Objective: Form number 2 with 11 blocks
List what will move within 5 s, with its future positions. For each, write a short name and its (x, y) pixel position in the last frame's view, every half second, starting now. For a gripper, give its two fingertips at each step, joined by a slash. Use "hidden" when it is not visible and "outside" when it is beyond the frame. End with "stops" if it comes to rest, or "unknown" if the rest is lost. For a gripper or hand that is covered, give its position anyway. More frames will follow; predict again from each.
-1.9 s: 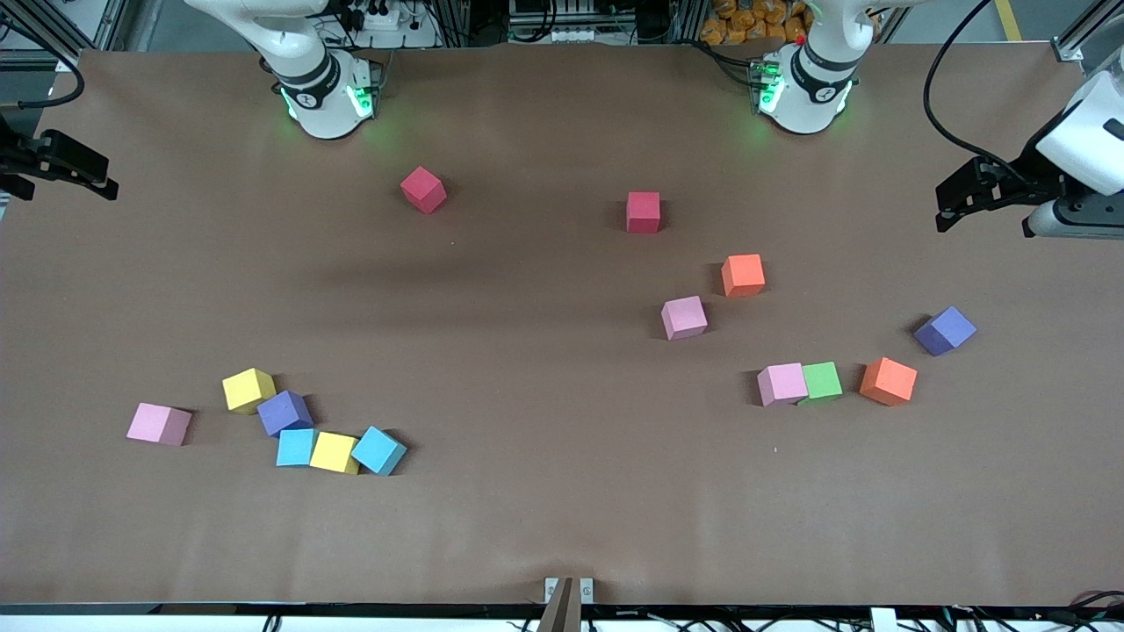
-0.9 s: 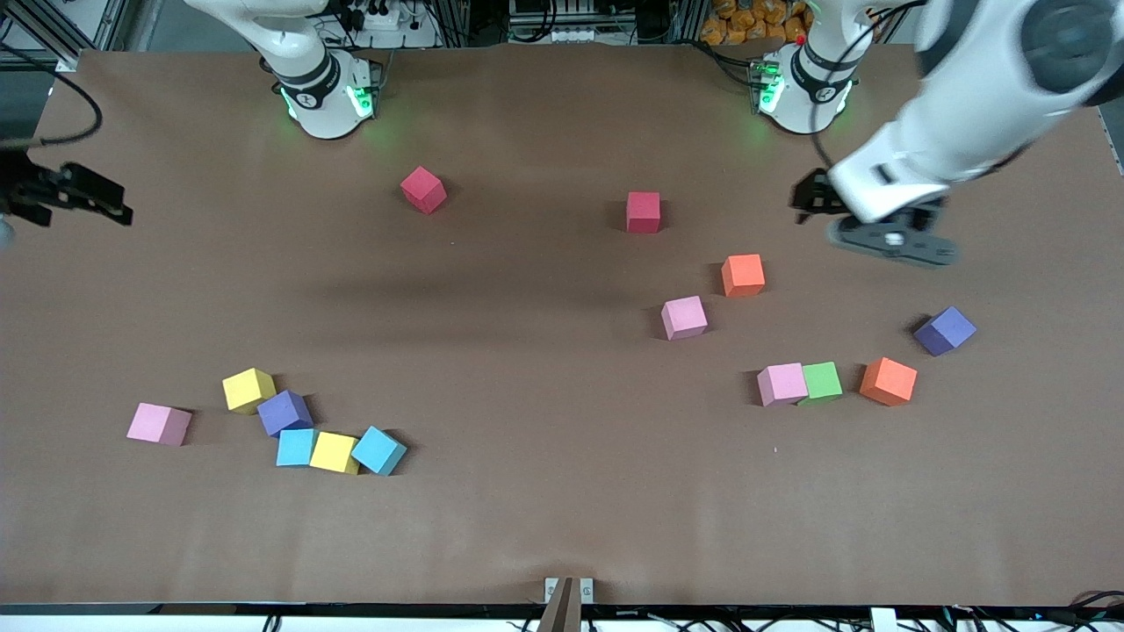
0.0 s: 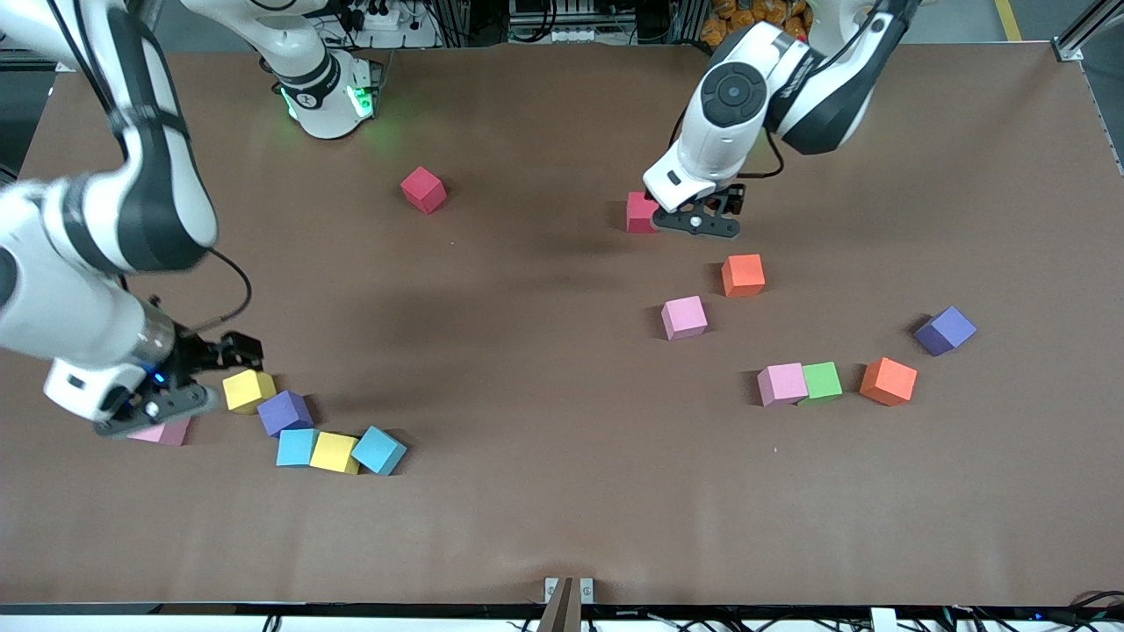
red block: (643, 212) (643, 212) (643, 212) (643, 212) hidden hidden hidden (590, 174) (581, 174) (572, 174) (571, 174)
purple block: (284, 414) (284, 414) (284, 414) (289, 413) (305, 398) (329, 372) (349, 349) hidden hidden hidden (453, 228)
robot's left gripper: (661, 207)/(712, 214) (634, 202)/(682, 202) (627, 202)/(671, 200) (621, 204)/(664, 202) (622, 201)/(658, 200) (632, 209)/(666, 209) (631, 209)/(659, 208) (594, 174)/(621, 173) (561, 163)/(588, 163) (556, 168)/(582, 168) (553, 168)/(584, 166)
robot's right gripper: (197, 387)/(257, 367) (229, 429)/(278, 406) (263, 425)/(305, 403) (269, 427)/(306, 406) (285, 418)/(310, 403) (311, 392)/(334, 375) (343, 350)/(365, 329) (374, 314)/(396, 290) (417, 267)/(435, 240) (439, 250)/(455, 222) (448, 234)/(462, 207)

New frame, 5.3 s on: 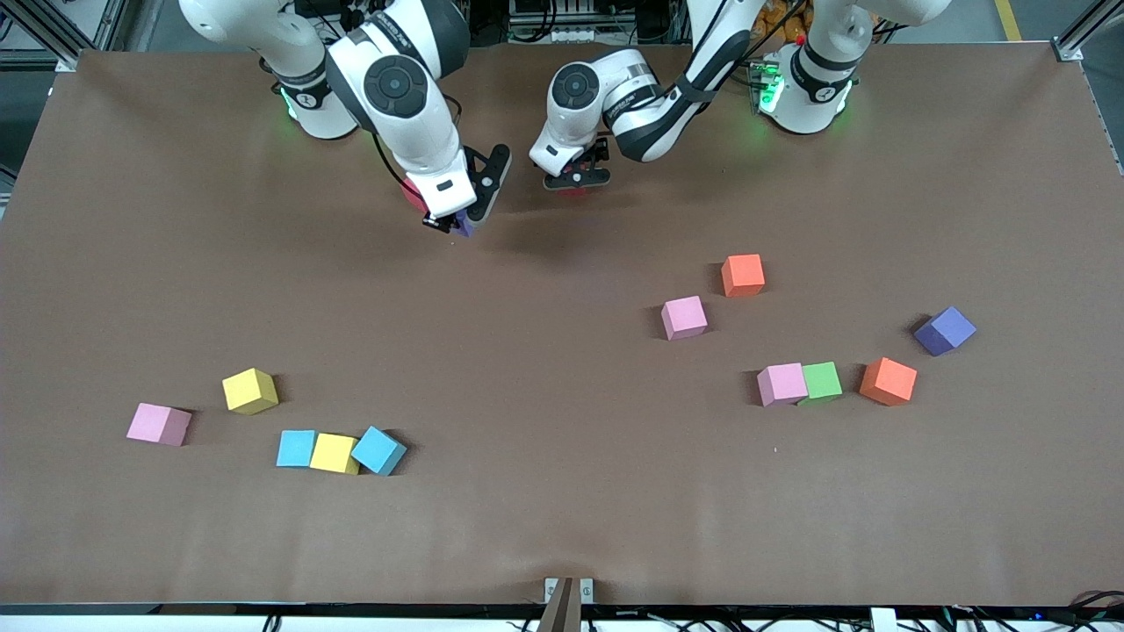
purple block: (457, 218) (474, 208) (493, 197) (516, 186) (524, 183) (533, 179) (540, 177) stops
robot's left gripper: (548, 166)/(588, 162) (553, 168)/(594, 160) (592, 184)/(636, 168) (681, 236)/(730, 220) (725, 280)/(777, 270) (708, 315)/(758, 305) (711, 321)/(760, 309) (710, 322)/(758, 307) (712, 327)/(757, 308) (703, 337)/(746, 316) (695, 342)/(737, 321)
robot's right gripper: (454, 224)/(466, 196) (470, 217)/(479, 191) (488, 205)/(494, 179) (519, 193)/(525, 170) (524, 195)/(530, 172) (535, 185)/(541, 163) (543, 186)/(549, 164) (545, 186)/(552, 164) (546, 188)/(559, 154) (549, 185)/(563, 151) (551, 182)/(565, 146)

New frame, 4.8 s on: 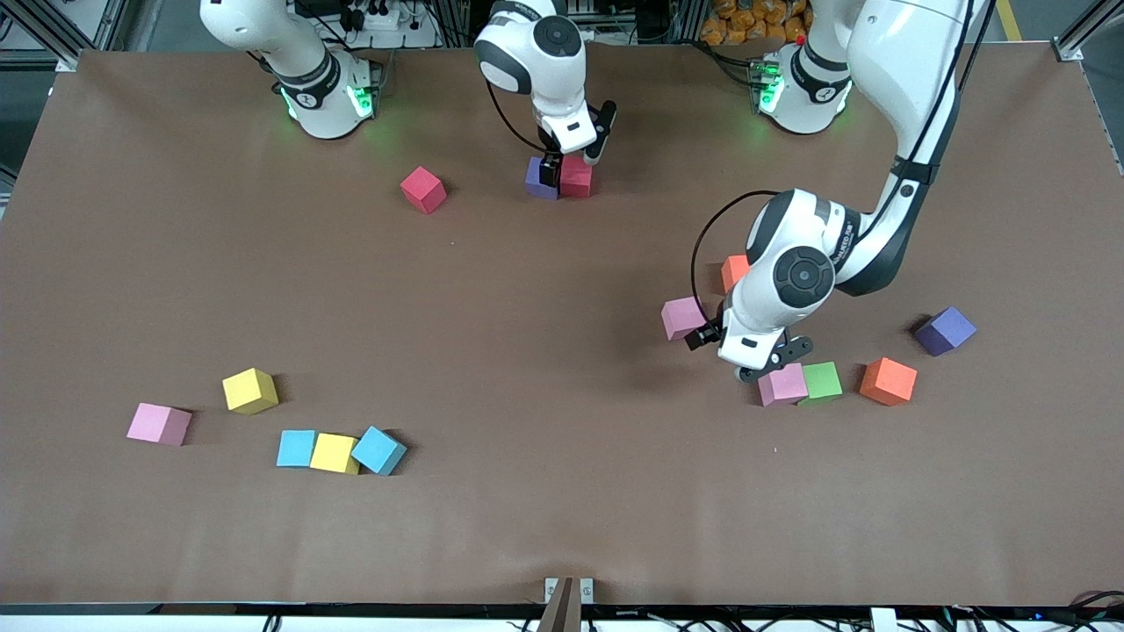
pink block: (683, 318) (683, 318) (683, 318) hidden hidden hidden hidden hidden (642, 190) (637, 189) (615, 190)
robot's left gripper: (697, 341)/(739, 320) (693, 344)/(734, 323) (683, 340)/(725, 320) (660, 327)/(704, 310) (663, 321)/(706, 306) (662, 325)/(703, 310) (664, 306)/(694, 298) (640, 215)/(670, 219) (625, 169)/(646, 183) (632, 178)/(645, 200) (610, 177)/(622, 199)
robot's right gripper: (551, 183)/(565, 148) (548, 176)/(563, 140) (504, 198)/(530, 161) (439, 247)/(476, 212) (367, 343)/(409, 306) (338, 418)/(378, 377) (354, 457)/(389, 416) (354, 470)/(390, 430) (358, 473)/(393, 434) (367, 472)/(400, 437) (387, 455)/(409, 432)

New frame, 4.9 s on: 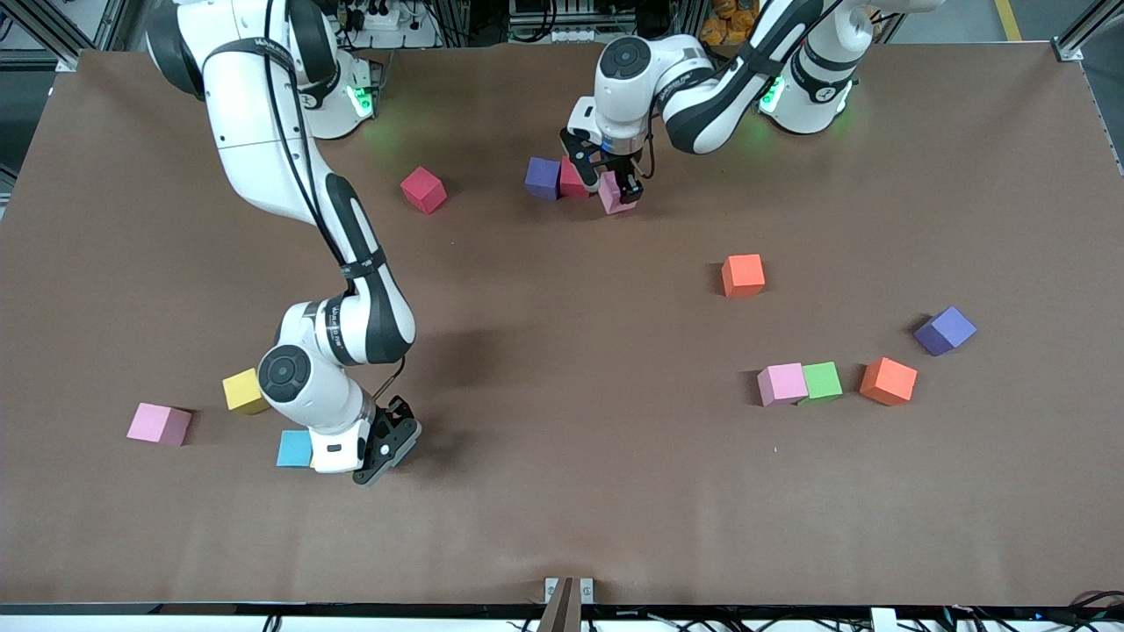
light blue block: hidden hidden (407, 411) (425, 385) (443, 358) (457, 337) (462, 318) (484, 292) (501, 279) (511, 269) (521, 260)
robot's right gripper: (382, 459)/(404, 436) (396, 445)/(417, 421) (400, 422)/(422, 399) (414, 397)/(439, 377) (432, 369)/(459, 354) (445, 345)/(473, 333) (447, 325)/(475, 314) (470, 300)/(498, 292) (488, 285)/(517, 278) (492, 282)/(521, 276) (506, 268)/(534, 265)

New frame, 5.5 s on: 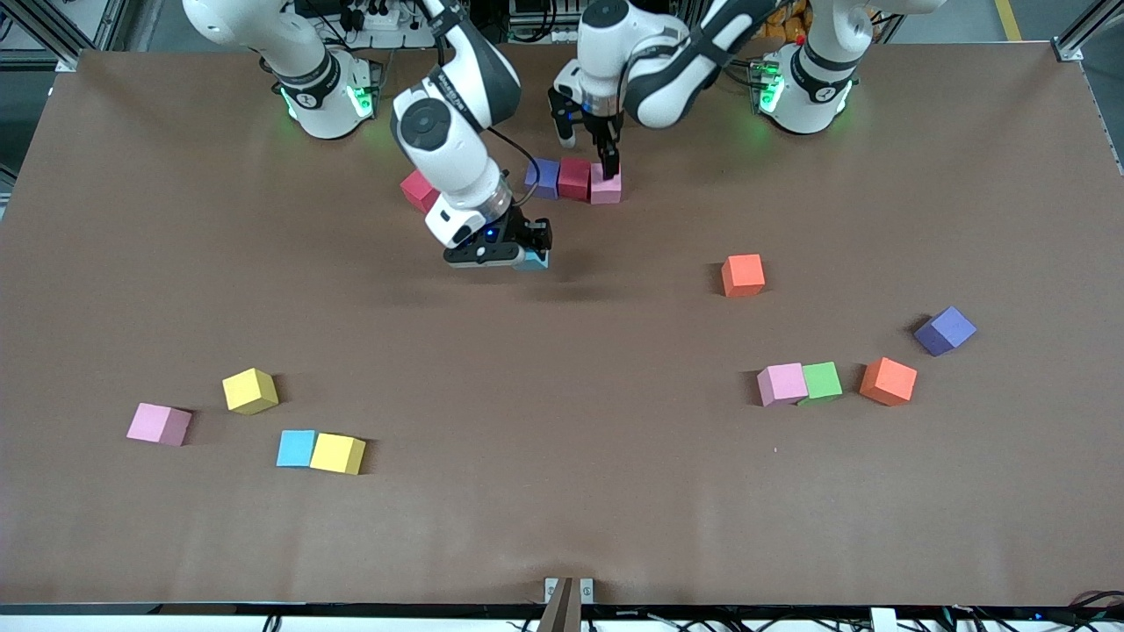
light blue block: (530, 251) (541, 243) (562, 238) (581, 236) (594, 232) (597, 227) (598, 222) stops
robot's left gripper: (596, 143)/(607, 176) (600, 143)/(616, 173) (612, 172)/(636, 199) (665, 224)/(702, 246) (716, 262)/(762, 278) (733, 274)/(783, 285) (752, 275)/(803, 280) (735, 282)/(779, 277) (726, 279)/(770, 273) stops
robot's right gripper: (513, 258)/(542, 256) (522, 250)/(551, 249) (550, 241)/(578, 242) (568, 242)/(596, 245) (583, 235)/(610, 238) (585, 229)/(612, 231) (585, 224)/(612, 226) (584, 225)/(611, 228) (587, 226)/(613, 229) stops

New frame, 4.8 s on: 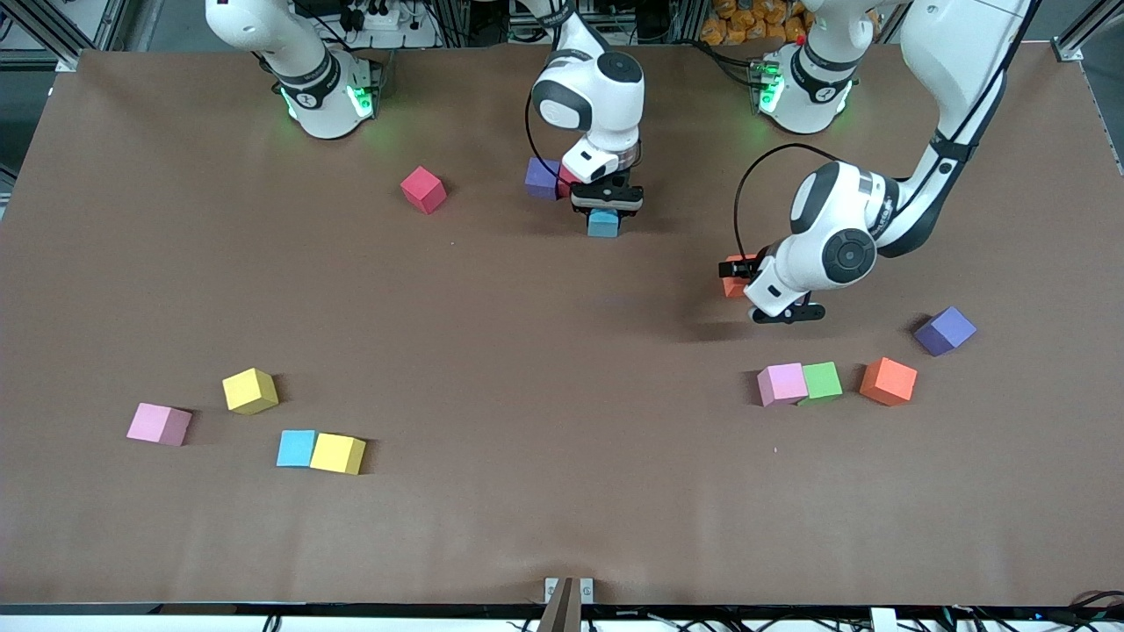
orange block: (743, 276) (745, 276) (751, 276) (750, 285) (738, 296) (733, 298) hidden hidden hidden hidden hidden
robot's left gripper: (727, 272)/(771, 269) (728, 273)/(771, 270) (733, 277)/(762, 275) (733, 287)/(761, 285) (721, 296)/(750, 296) (715, 297)/(745, 298) (679, 286)/(709, 288) (629, 269)/(658, 272) (607, 265)/(636, 267) (609, 260)/(637, 263) (600, 250)/(627, 252)
robot's right gripper: (590, 223)/(617, 225) (592, 220)/(618, 222) (582, 217)/(622, 219) (583, 218)/(624, 221) (581, 216)/(624, 220) (547, 241)/(594, 243) (482, 292)/(532, 285) (423, 335)/(471, 315) (347, 387)/(387, 351) (320, 445)/(347, 399) (324, 484)/(348, 436)

